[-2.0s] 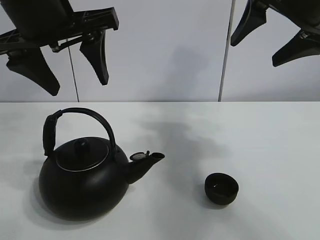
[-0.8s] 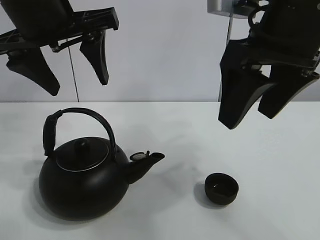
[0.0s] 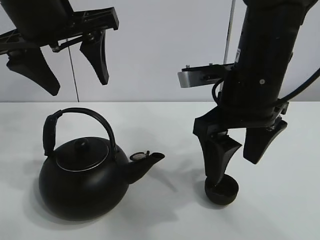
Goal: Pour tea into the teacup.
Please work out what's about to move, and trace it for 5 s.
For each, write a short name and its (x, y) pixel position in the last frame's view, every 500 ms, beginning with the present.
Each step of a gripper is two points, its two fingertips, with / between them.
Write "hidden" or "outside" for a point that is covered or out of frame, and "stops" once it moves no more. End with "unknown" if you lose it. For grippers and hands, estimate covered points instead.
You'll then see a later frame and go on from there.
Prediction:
small black teacup: (222, 188) (222, 188) (218, 190) (216, 180) (203, 164) (195, 154) (193, 153) (193, 158) (188, 153) (185, 161) (182, 167)
right gripper: (215, 184)/(252, 161) (208, 201)/(246, 182) (214, 206)/(239, 193) (211, 195)/(238, 183) (192, 177)/(223, 172) (181, 164)/(213, 166) (178, 163)/(210, 165) (179, 168)/(211, 168) (176, 163)/(207, 162) (173, 171)/(204, 171) (170, 177)/(201, 177)

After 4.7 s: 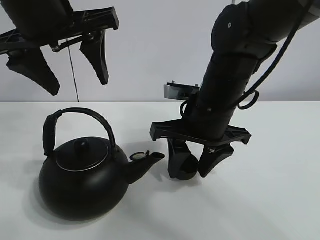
small black teacup: (183, 166) (181, 168) (178, 169) stops
left gripper: (56, 93)/(106, 83) (56, 93)/(106, 83) (56, 93)/(106, 83) (56, 93)/(106, 83) (56, 93)/(106, 83) (56, 93)/(106, 83) (56, 93)/(106, 83) (56, 93)/(106, 83) (56, 93)/(106, 83) (58, 91)/(107, 81) (66, 84)/(113, 73)
right gripper: (172, 177)/(202, 176) (169, 178)/(200, 177) (166, 179)/(197, 179) (171, 172)/(206, 171) (176, 166)/(214, 164) (183, 153)/(225, 152) (223, 113)/(268, 118) (243, 95)/(290, 102) (250, 87)/(298, 95) stops

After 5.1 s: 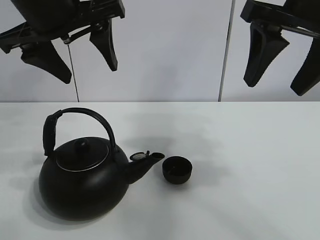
left gripper: (69, 81)/(115, 69) (75, 65)/(119, 55) (60, 46)/(103, 37) (46, 30)/(87, 21) (68, 73)/(55, 71) (75, 109)/(52, 103) (65, 145)/(57, 131) (50, 164)/(65, 144) (49, 158)/(62, 141) (47, 153)/(60, 138) (57, 151)/(71, 134)

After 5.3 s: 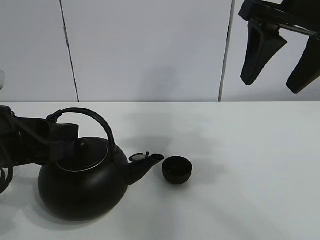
black teapot: (87, 173) (87, 173) (85, 172) (89, 158) (97, 138) (109, 135) (119, 134) (119, 140) (111, 146) (109, 149) (106, 151)
left gripper: (63, 150)/(77, 131) (62, 154)/(69, 132) (61, 152)/(64, 131) (64, 137)/(65, 118) (73, 115)/(72, 98) (90, 110)/(84, 97) (105, 108)/(95, 97) (109, 118)/(100, 100) (105, 126)/(94, 106) (104, 131)/(94, 107) (103, 135)/(94, 107)
right gripper: (246, 83)/(294, 91) (246, 83)/(294, 91) (246, 83)/(294, 91) (245, 82)/(292, 91) (243, 81)/(290, 91) (242, 80)/(289, 90) (241, 79)/(287, 89) (239, 77)/(285, 87) stops

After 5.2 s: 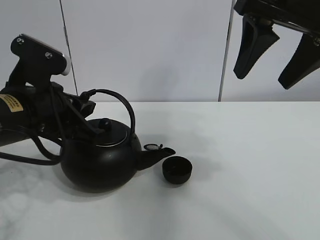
black teapot: (105, 151) (109, 148) (109, 148) (109, 146) (109, 145) (109, 144) (108, 142) (106, 142) (107, 135) (110, 119) (110, 111)
left gripper: (102, 136)/(94, 107) (110, 133)/(100, 105) (109, 134)/(102, 104) (110, 134)/(103, 103) (110, 133)/(105, 102) (111, 133)/(106, 100) (109, 133)/(106, 99) (107, 134)/(106, 98) (106, 125)/(103, 92) (106, 101)/(98, 77) (104, 85)/(92, 68)

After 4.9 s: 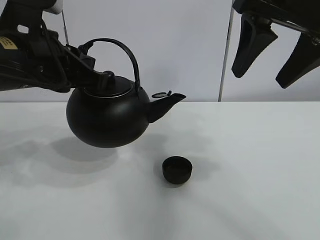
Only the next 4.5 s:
black teapot: (112, 106) (83, 132) (69, 143) (73, 148) (75, 157) (77, 160) stops
left gripper: (106, 81)/(94, 64) (73, 107)/(63, 91) (55, 121)/(47, 103) (60, 128)/(52, 108) (63, 137)/(55, 117) (67, 141)/(61, 123) (61, 145)/(61, 128) (47, 120)/(46, 108) (44, 63)/(48, 59) (46, 37)/(85, 25)

